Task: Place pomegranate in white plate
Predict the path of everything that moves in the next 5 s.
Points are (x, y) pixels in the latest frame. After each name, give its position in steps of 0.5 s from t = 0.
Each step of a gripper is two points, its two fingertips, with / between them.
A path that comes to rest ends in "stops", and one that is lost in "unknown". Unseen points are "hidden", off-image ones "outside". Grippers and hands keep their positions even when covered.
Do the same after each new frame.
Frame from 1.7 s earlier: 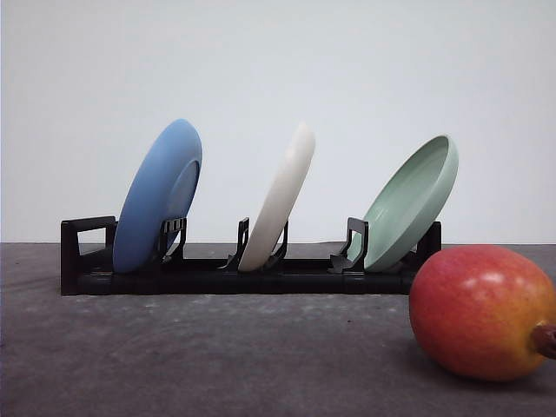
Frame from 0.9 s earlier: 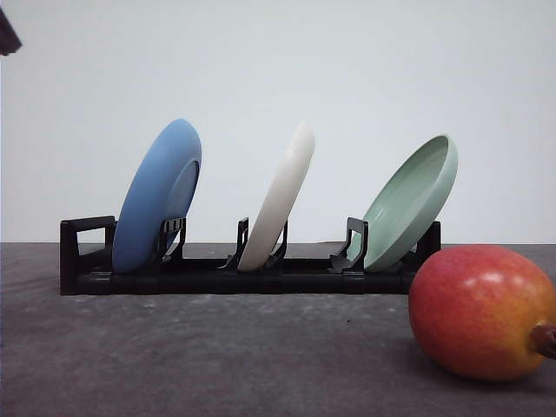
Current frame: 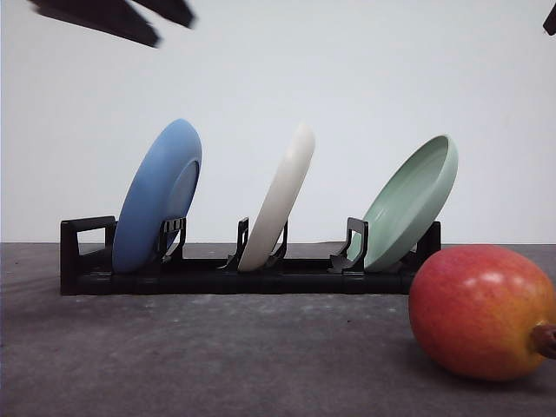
white plate: (278, 197) (278, 197) (278, 197) (278, 184) (278, 152) (262, 109) (222, 91) (193, 165) (199, 269) (195, 306) (191, 324)
left gripper: (158, 43)/(193, 23) (209, 91)/(240, 79) (260, 138)/(288, 135) (289, 149)/(314, 151) (282, 107)/(310, 108) (275, 76)/(305, 79) outside (178, 134)/(211, 142) (178, 276)/(202, 305) (160, 278)/(188, 300) (115, 201)/(153, 202)

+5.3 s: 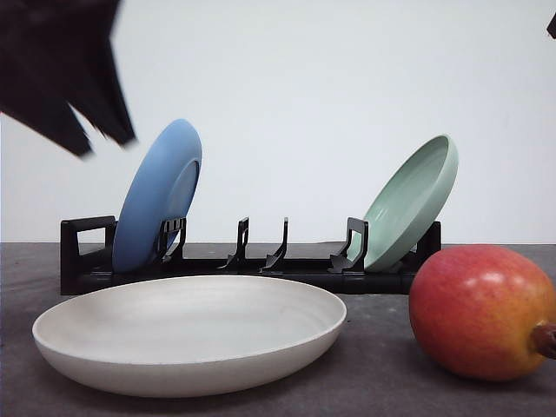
red pomegranate: (484, 313) (484, 313) (484, 313) (484, 313) (484, 313) (486, 314) (487, 299) (300, 231) (193, 271) (191, 281) (195, 291)
right gripper: outside outside outside outside (423, 259)/(520, 275) (421, 313)/(524, 313) (427, 305)/(526, 296) (248, 231)/(342, 233) (137, 278)/(235, 281) (141, 277)/(240, 278) (140, 204)/(237, 214)

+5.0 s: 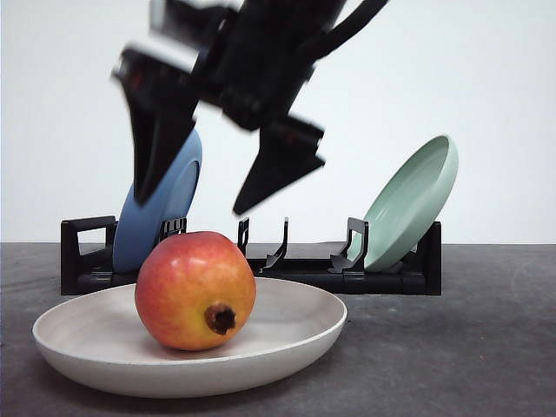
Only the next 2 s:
right gripper: (140, 204)/(237, 214) (276, 178)/(359, 197) (429, 155)/(501, 179) (505, 163)/(554, 187) (530, 170)/(554, 193)

